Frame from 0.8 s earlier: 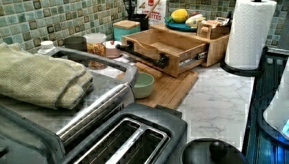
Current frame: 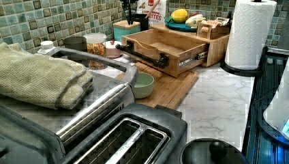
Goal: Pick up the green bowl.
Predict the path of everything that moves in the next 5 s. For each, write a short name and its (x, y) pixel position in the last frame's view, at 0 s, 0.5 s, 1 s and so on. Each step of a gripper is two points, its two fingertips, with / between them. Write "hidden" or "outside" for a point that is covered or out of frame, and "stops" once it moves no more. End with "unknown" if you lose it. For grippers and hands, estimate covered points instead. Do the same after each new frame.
green bowl: (141, 85) (141, 85) (141, 85) (141, 85) (141, 85) (141, 85) (141, 85) (141, 85) (140, 86) (143, 86) (146, 77)
black robot gripper: (129, 24)/(131, 24) (134, 41)/(138, 41) (132, 54)/(155, 53) (130, 62)/(155, 63) (129, 70)/(155, 73) (133, 81)/(162, 86) (140, 87)/(164, 94) (146, 88)/(158, 94) (149, 89)/(153, 92) (154, 89)/(156, 91) (158, 79)/(160, 81)

